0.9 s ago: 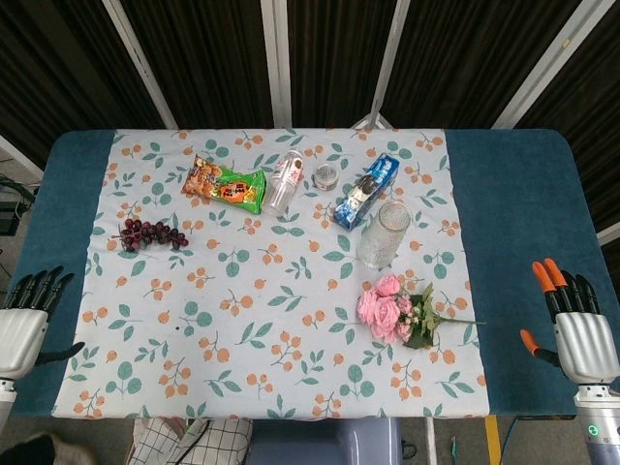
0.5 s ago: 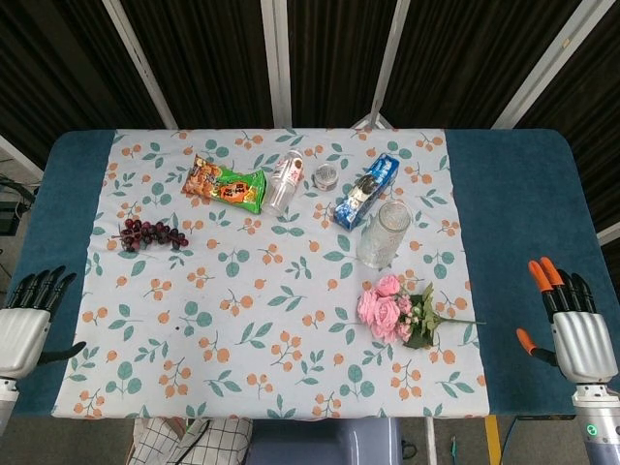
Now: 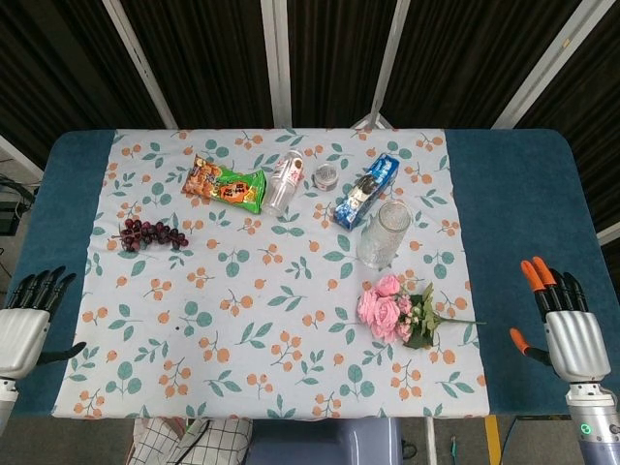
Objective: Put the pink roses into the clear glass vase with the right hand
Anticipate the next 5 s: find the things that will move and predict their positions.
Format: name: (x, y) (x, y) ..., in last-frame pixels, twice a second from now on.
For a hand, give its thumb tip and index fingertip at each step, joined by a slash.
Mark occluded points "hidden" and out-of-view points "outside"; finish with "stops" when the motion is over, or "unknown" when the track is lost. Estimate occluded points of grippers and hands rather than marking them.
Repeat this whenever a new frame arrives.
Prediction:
pink rose bouquet: (402, 312) (402, 312) (402, 312) (402, 312) (404, 304) (446, 243) (477, 164) (453, 121) (438, 120) (441, 148) (437, 174)
right robot hand: (512, 329)/(523, 262) (458, 347)/(459, 279) (420, 340)/(418, 277) (409, 335)/(405, 281) (407, 327)/(408, 282) (435, 264)/(448, 232) (454, 184)/(477, 162) (427, 142)/(452, 122) (414, 137)/(437, 119) (419, 162)/(442, 146) (417, 188)/(440, 171)

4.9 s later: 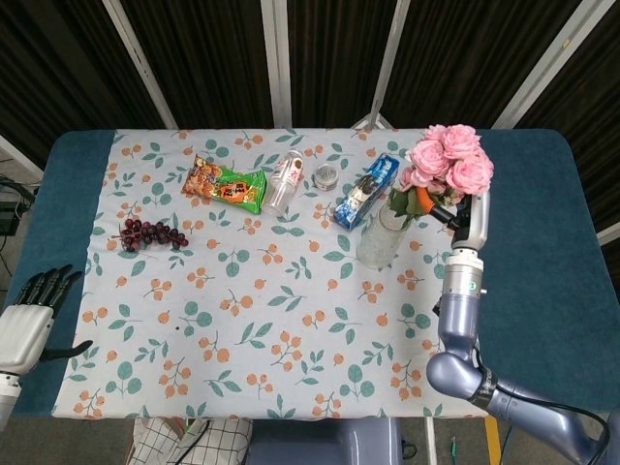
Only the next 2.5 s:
pink rose bouquet: (441, 173) (424, 175) (418, 180) (419, 184) (426, 200) (422, 209)
right robot hand: (420, 188)/(444, 171) (405, 189)/(427, 171) (398, 196)/(420, 175) (394, 207)/(420, 179) (404, 229)/(438, 194) (428, 274)/(463, 214)

